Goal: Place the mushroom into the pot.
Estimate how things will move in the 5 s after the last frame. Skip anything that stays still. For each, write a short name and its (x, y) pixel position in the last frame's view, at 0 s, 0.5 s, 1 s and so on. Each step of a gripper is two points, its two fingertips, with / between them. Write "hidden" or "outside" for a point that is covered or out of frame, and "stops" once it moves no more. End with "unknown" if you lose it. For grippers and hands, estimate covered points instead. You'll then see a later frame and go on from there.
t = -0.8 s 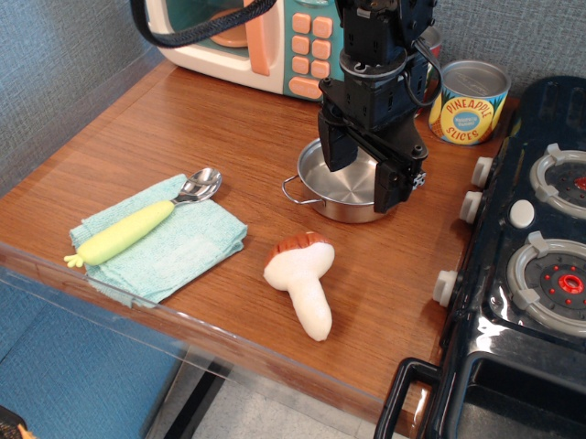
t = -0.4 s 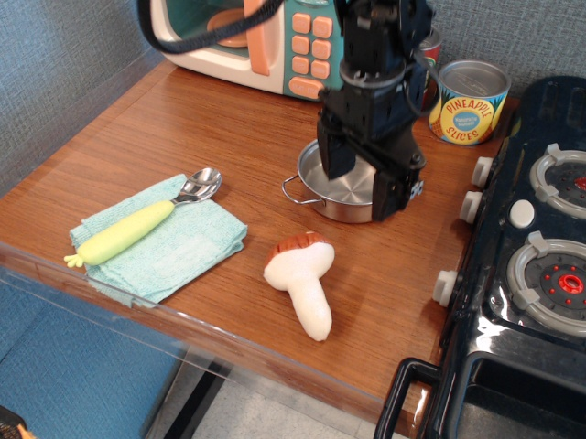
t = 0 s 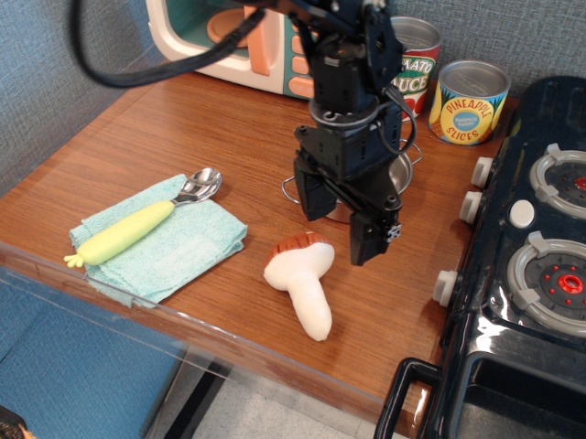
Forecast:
white plush mushroom with brown cap: (302, 279) (284, 269) (278, 278) (288, 315) (291, 323) (291, 323) (282, 321) (274, 318) (286, 292) (327, 202) (359, 138)
black robot gripper: (315, 217)/(362, 262) (288, 238)/(335, 281) (278, 256)/(316, 289) (293, 268)/(311, 280) (298, 238)/(335, 268) (298, 265)/(341, 305) (290, 288)/(337, 332) (285, 302)/(326, 338) (300, 282)/(336, 310) (337, 192)/(374, 215) (363, 128)/(400, 148)

